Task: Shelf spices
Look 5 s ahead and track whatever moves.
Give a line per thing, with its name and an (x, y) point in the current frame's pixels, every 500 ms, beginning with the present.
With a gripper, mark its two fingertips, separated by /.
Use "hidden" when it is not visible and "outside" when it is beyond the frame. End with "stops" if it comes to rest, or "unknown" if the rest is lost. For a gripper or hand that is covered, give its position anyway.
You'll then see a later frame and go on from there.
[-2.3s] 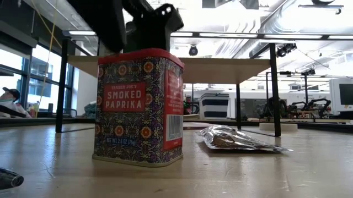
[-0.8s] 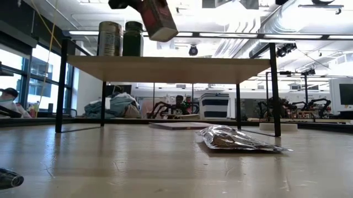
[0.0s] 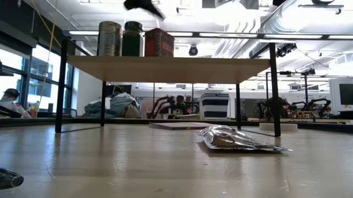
silver and orange spice pouch: (238, 139) (238, 139) (238, 139) (238, 139) (238, 139) (238, 139) (233, 138) (204, 63) (181, 3) hidden hidden
robot's left gripper: (162, 20)/(179, 2) outside outside outside outside outside outside outside outside outside outside
robot's right gripper: (275, 6)/(275, 6) outside outside (280, 62)/(253, 74) (255, 80)/(231, 89) (262, 138)/(234, 134) (255, 172)/(241, 163) (243, 130)/(243, 130) outside outside outside

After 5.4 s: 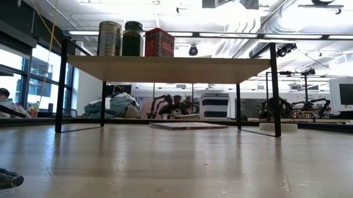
red smoked paprika tin: (159, 45) (159, 45) (159, 45) (159, 45) (159, 45) (160, 45) (162, 44) (167, 44) (170, 44) (174, 43) (174, 43)
silver and orange spice pouch: hidden hidden hidden hidden (92, 8) (95, 21) (101, 24) (107, 26) (109, 31) (106, 33) (105, 32)
gold-lidded spice jar: (110, 40) (110, 40) (110, 40) (110, 40) (110, 40) (113, 40) (120, 39) (126, 39) (130, 38) (133, 38) (133, 38)
green spice jar: (133, 40) (133, 40) (133, 40) (133, 40) (133, 40) (135, 40) (140, 40) (145, 40) (148, 39) (152, 38) (152, 38)
robot's left gripper: outside outside outside outside (98, 10)/(99, 9) (98, 26)/(99, 26) (111, 30)/(112, 29) (114, 27)/(115, 26) (114, 37)/(118, 35) (113, 38)/(121, 34) (109, 24)/(117, 19)

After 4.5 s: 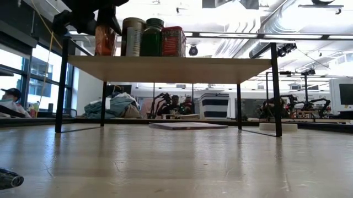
red smoked paprika tin: (174, 43) (174, 43) (174, 43) (174, 43) (174, 43) (173, 43) (170, 44) (165, 45) stops
gold-lidded spice jar: (133, 38) (133, 38) (133, 38) (133, 38) (133, 38) (133, 38) (129, 38) (122, 37) stops
green spice jar: (152, 38) (152, 38) (152, 38) (152, 38) (152, 38) (152, 38) (148, 38) (143, 38) stops
robot's left gripper: (113, 38)/(121, 34) (109, 24)/(117, 19) (101, 2)/outside outside outside outside outside outside outside outside outside
robot's right gripper: outside outside outside outside (192, 17)/(192, 17) (194, 54)/(194, 54) (182, 53)/(182, 53) (176, 51)/(176, 51) (192, 36)/(192, 36) outside outside

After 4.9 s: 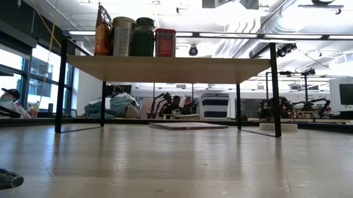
robot's left gripper: outside outside (95, 23)/(95, 21) (94, 36)/(94, 36) (93, 42)/(93, 42) stops
robot's right gripper: outside outside outside outside outside (295, 1)/(295, 1) (296, 10)/(296, 10) (292, 23)/(292, 23) (280, 55)/(280, 55) (277, 78)/(277, 78) (276, 78)/(276, 78)

